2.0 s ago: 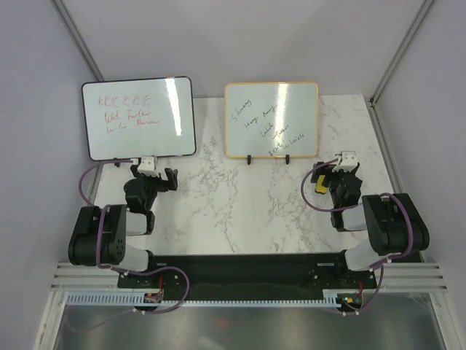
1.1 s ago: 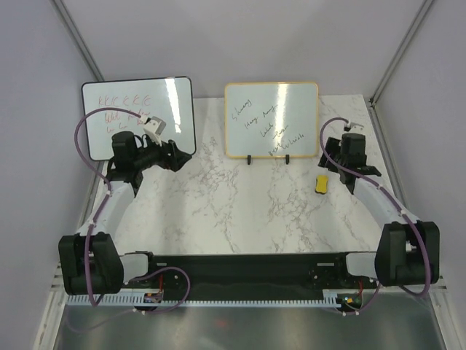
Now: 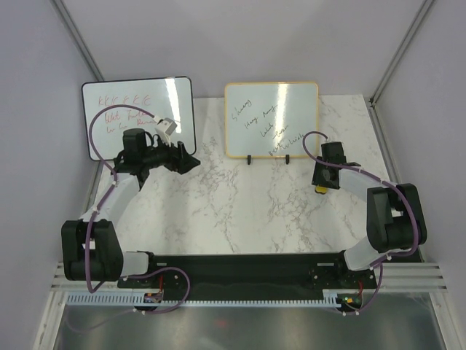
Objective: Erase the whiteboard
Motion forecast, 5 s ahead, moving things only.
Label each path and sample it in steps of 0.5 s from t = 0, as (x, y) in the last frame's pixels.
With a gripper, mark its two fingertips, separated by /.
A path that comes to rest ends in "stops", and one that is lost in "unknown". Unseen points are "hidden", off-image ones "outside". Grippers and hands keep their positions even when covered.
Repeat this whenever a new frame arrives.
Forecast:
yellow eraser: (321, 184) (322, 183) (315, 153) (304, 136) (283, 117) (263, 103) hidden hidden hidden hidden hidden
left gripper: (200, 162)/(181, 141) (202, 161)/(183, 139) (218, 136)/(200, 113) (228, 126)/(212, 103) (231, 128)/(214, 104) (231, 130)/(215, 106) stops
right gripper: (313, 184)/(329, 187) (315, 182)/(328, 185) (311, 155)/(320, 149) (302, 139)/(309, 132) (281, 121)/(288, 113) (254, 106)/(261, 99) (234, 108)/(242, 104) (224, 111)/(233, 107) (226, 105)/(235, 102) (235, 98)/(244, 96) (235, 102)/(245, 100)

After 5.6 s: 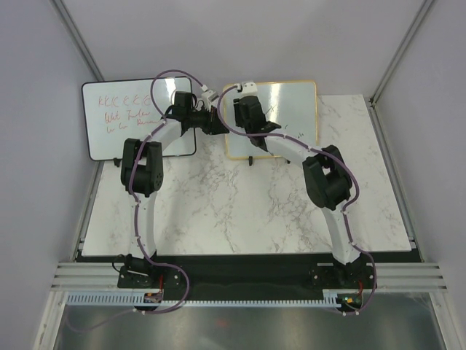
right gripper: (235, 106)/(245, 104) (236, 108)/(246, 106) (266, 111)/(277, 111) (236, 117)/(247, 114) (245, 118)/(255, 117) (246, 119)/(256, 118) (267, 126)/(278, 127) (250, 128)/(260, 127) (274, 132)/(284, 134) (259, 134)/(269, 135) (265, 140)/(276, 143)

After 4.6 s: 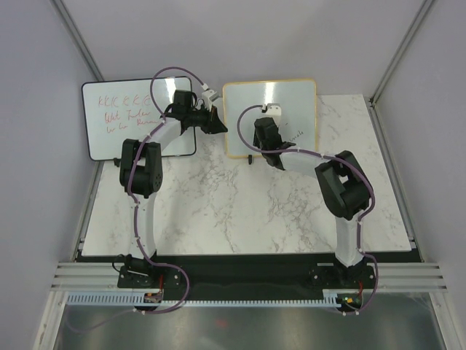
yellow eraser: hidden hidden hidden hidden (298, 141) (285, 145) (286, 147) (285, 145) (285, 143) (301, 140) (296, 144)
right gripper: (255, 135)/(265, 136) (273, 140)/(283, 143) (274, 141)/(284, 143) (269, 144)/(277, 142) (296, 146)/(300, 138) (284, 150)/(286, 141) (286, 151)/(285, 141) (285, 150)/(284, 140) (285, 148)/(283, 138) (299, 145)/(299, 135) (295, 149)/(295, 139)

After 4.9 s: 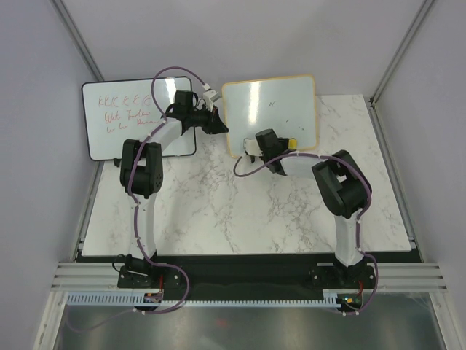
right gripper: (290, 149)/(289, 139) (290, 142)/(292, 133) (288, 129)/(293, 123) (294, 113)/(304, 112) (277, 112)/(287, 110) (277, 112)/(287, 110) (272, 99)/(282, 97) (267, 89)/(277, 88) (259, 90)/(269, 89) (259, 89)/(269, 88) (266, 90)/(276, 89)

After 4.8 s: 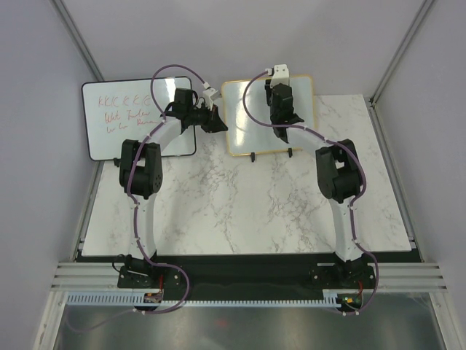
left gripper: (228, 129)/(217, 106) (229, 130)/(217, 106) (228, 130)/(217, 107) (228, 130)/(217, 107) (228, 130)/(217, 108) (227, 131)/(217, 108) (227, 131)/(217, 108) (227, 131)/(217, 108) (228, 132)/(219, 108) (227, 129)/(218, 104) (206, 154)/(205, 128)
right gripper: (266, 87)/(276, 86) (267, 96)/(277, 95) (261, 83)/(271, 83) (268, 94)/(278, 94) (275, 104)/(285, 104) (295, 109)/(305, 111) (311, 129)/(323, 131) (315, 152)/(330, 155) (310, 161)/(341, 169) (311, 152)/(356, 147) (312, 157)/(361, 146)

